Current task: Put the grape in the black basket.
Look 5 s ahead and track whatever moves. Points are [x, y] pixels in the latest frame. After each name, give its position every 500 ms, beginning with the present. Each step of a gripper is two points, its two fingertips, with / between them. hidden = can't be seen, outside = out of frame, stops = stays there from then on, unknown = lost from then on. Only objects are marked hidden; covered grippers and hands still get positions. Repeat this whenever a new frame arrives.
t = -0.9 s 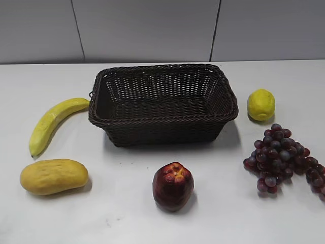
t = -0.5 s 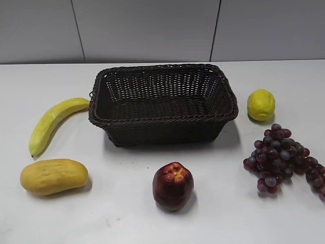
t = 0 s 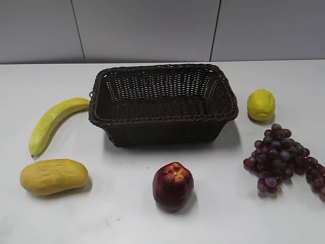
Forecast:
bunch of purple grapes: [282, 160] [282, 160] [282, 160] [283, 157] [285, 150] [289, 108] [235, 41] [195, 63] [181, 80] [179, 90] [177, 99]
robot's right gripper: outside outside [276, 128]/[308, 136] [261, 147]/[286, 152] [272, 140]/[280, 142] [294, 88]/[301, 89] outside [186, 22]/[187, 22] [170, 53]/[187, 55] [199, 52]/[225, 47] [312, 50]/outside

